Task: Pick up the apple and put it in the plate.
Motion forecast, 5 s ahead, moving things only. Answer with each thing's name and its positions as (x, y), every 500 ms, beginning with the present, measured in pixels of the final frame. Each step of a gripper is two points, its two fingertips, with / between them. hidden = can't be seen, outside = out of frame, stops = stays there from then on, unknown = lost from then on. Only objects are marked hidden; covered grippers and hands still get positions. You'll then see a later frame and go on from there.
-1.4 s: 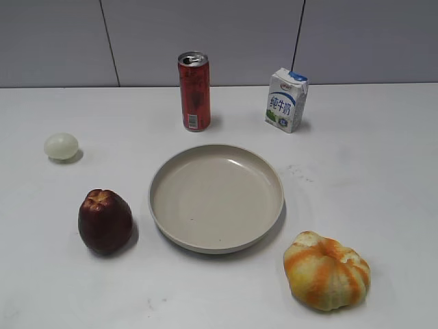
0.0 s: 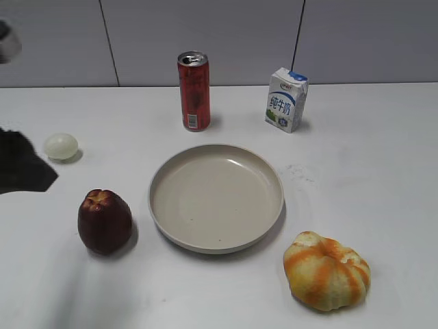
dark red apple: (105, 222) (109, 223) (115, 211) (124, 178) (196, 160) (205, 195) stops
robot's left gripper: (11, 156)/(43, 190) (86, 201)/(113, 226) (94, 217)/(119, 239) (95, 183)/(120, 204) (177, 152)/(204, 169) (187, 183)/(214, 208) (155, 92)/(186, 112) outside/(20, 87) outside outside outside

